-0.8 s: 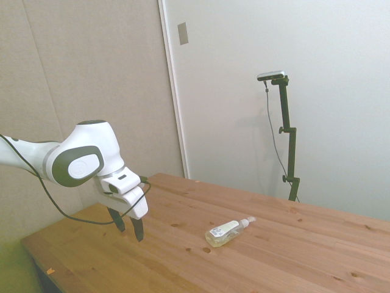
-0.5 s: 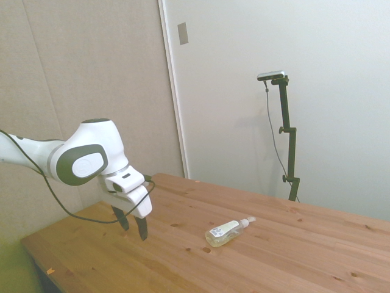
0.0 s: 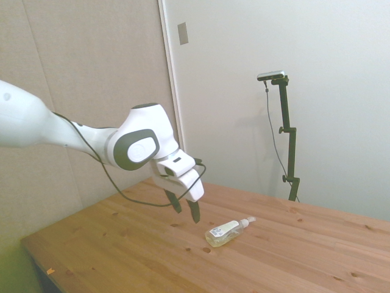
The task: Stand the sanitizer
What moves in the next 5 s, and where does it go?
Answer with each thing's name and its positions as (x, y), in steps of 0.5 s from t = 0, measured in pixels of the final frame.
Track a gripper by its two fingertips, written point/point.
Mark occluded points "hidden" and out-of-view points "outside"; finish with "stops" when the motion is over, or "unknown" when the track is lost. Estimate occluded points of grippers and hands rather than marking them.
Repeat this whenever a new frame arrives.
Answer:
clear sanitizer pump bottle: (227, 233) (227, 233) (227, 233) (227, 233) (227, 233) (227, 233) (227, 233) (227, 233) (229, 225) (229, 211) (234, 204)
gripper: (198, 219)/(182, 210) (230, 213)/(215, 204) (254, 220)/(240, 210) (256, 223)/(242, 212) (257, 224)/(243, 214) (259, 227)/(245, 217) (258, 228)/(246, 220) (255, 226)/(250, 222) (252, 213)/(252, 213) (245, 185)/(244, 185) (242, 179)/(242, 179)

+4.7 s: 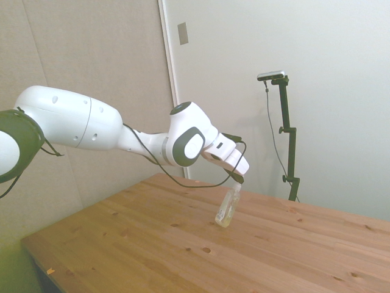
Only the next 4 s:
clear sanitizer pump bottle: (229, 205) (236, 203) (244, 201) (243, 202) (241, 203) stops
gripper: (241, 181)/(241, 181) (246, 176)/(246, 176) (246, 176)/(246, 176) (244, 179)/(244, 179) (243, 181)/(241, 180) (241, 184)/(235, 179) (244, 187)/(232, 179) (228, 189)/(216, 182) (208, 198)/(193, 191)

